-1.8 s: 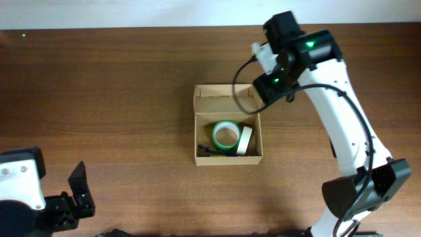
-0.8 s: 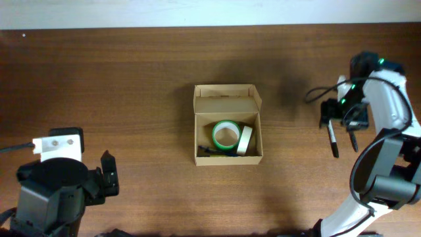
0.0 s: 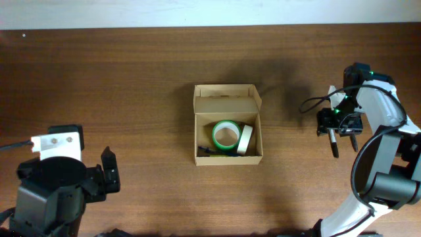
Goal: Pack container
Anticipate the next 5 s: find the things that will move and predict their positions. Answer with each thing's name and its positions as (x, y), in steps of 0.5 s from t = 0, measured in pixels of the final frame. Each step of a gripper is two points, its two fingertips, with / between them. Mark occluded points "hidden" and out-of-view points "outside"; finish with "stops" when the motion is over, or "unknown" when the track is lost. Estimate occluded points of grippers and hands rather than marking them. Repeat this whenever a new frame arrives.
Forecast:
grey marker with black cap: (332, 137) (332, 137) (332, 137) (332, 137) (332, 137) (334, 132) (343, 120) (330, 107) (276, 115) (239, 131) (227, 141)
robot's left gripper: (53, 157)/(107, 151) (53, 166)/(107, 161) stops
robot's right gripper: (319, 134)/(339, 135) (320, 128)/(339, 126) (325, 134)/(342, 132) (323, 137)/(338, 136) (325, 138)/(334, 138) (330, 138)/(330, 138) (334, 131)/(334, 131) (347, 101)/(347, 100) (267, 113)/(267, 113) (231, 139)/(231, 139) (227, 142)/(227, 142)

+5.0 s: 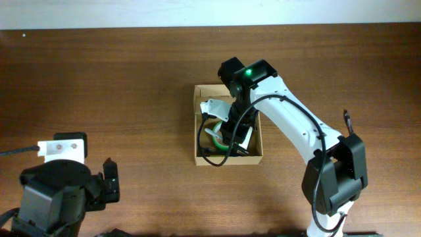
grey marker with black cap: (227, 141) (225, 145) (223, 148) (220, 152) stops
robot's right gripper: (227, 142)/(227, 142) (224, 144)/(224, 144) (223, 152)/(227, 143) (223, 123)/(229, 112) (314, 81)/(336, 78) (354, 122)/(373, 127) (347, 124)/(362, 125) (347, 124)/(360, 123) (345, 128)/(356, 128) stops

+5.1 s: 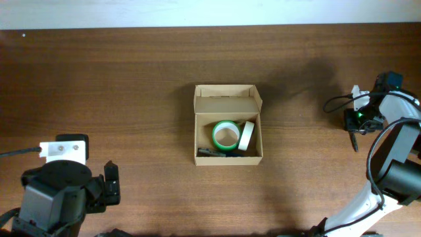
black pen: (351, 130) (351, 130) (350, 130) (349, 130) (349, 92) (291, 103) (233, 126) (228, 150) (231, 155) (230, 155) (228, 149)
robot's right gripper: (346, 128)/(353, 128) (347, 128)/(351, 128) (349, 128)/(350, 128) (347, 128)/(347, 128) (356, 89)/(356, 89) (279, 82)/(280, 82) (224, 127)/(225, 127) (222, 153)/(222, 153) (229, 155)/(228, 155) (229, 157)/(229, 157) (222, 149)/(222, 149)

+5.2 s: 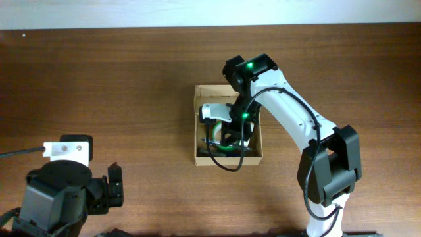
black pen: (227, 145) (230, 140) (226, 145) (221, 152) stops
robot's left gripper: (63, 169)/(115, 167) (64, 169)/(116, 167) (64, 169)/(116, 167) (64, 169)/(116, 167) (65, 162)/(117, 160) (64, 145)/(112, 140) (118, 99)/(146, 97) (145, 100)/(145, 100) (167, 100)/(167, 100) (189, 88)/(189, 88) (192, 99)/(192, 99)
robot's right gripper: (223, 145)/(223, 145) (226, 139)/(226, 138) (225, 142)/(225, 142) (224, 154)/(227, 131) (214, 122)/(221, 94) (262, 49)/(300, 40) (327, 59)/(363, 67) (330, 88)/(330, 88) (306, 108)/(306, 108) (280, 92)/(280, 93) (272, 101)/(272, 101)

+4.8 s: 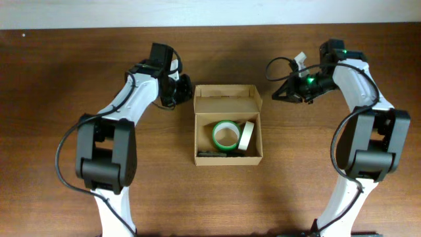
grey marker with black cap: (220, 155) (220, 155) (220, 155) (218, 156) (226, 153) (228, 152) (230, 150) (232, 149) (234, 149) hidden hidden
black pen: (221, 153) (221, 153) (221, 153) (218, 155) (226, 156) (228, 155) (231, 153) (233, 152) (234, 151) hidden hidden
cardboard box with hinged lid: (228, 125) (228, 125) (228, 122) (227, 122) (233, 117) (236, 115) (238, 114) (241, 117) (242, 126) (243, 133) (242, 136)
green tape roll: (226, 135) (226, 135) (226, 135) (225, 137) (233, 136) (234, 136) (236, 134) (238, 132) (239, 132) hidden hidden
white tape roll: (246, 136) (246, 136) (245, 136) (243, 142) (251, 142) (253, 142) (255, 140) (258, 133) (258, 132) hidden hidden
robot's left gripper: (192, 96)/(192, 96) (193, 99)/(193, 99) (197, 98)/(197, 98) (201, 97)/(201, 97) (205, 97)/(205, 97) (212, 92)/(212, 92) (218, 90)/(218, 90) (219, 90)/(219, 90) (220, 90)/(220, 90) (229, 93)/(229, 93) (230, 120)/(230, 120)
robot's right gripper: (274, 97)/(274, 97) (266, 109)/(266, 109) (247, 114)/(247, 114) (249, 122)/(249, 122) (255, 110)/(255, 110) (260, 107)/(260, 107) (261, 106)/(262, 106) (266, 90)/(266, 90) (267, 93)/(269, 94) (270, 91)/(271, 92) (284, 94)/(286, 94)

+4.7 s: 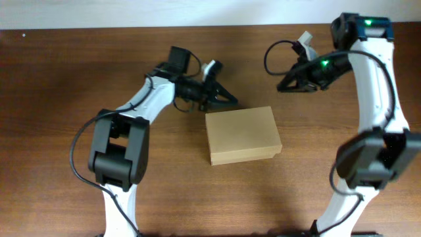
robot's left gripper: (238, 101)/(238, 101) (218, 120)/(218, 120) (214, 127)/(214, 127) (208, 114)/(209, 115) (205, 118)/(206, 118) (186, 110)/(188, 111) (117, 107)/(130, 108) (45, 151)/(86, 146) (7, 165)/(54, 154) outside/(11, 166) outside
robot's right gripper: (278, 89)/(280, 90) (277, 100)/(279, 100) (264, 124)/(270, 122) (264, 136)/(269, 135) (261, 139)/(267, 138) (264, 126)/(265, 126) (291, 79)/(293, 79) (349, 81)/(351, 81) outside (406, 195)/outside (388, 202)/(413, 208)

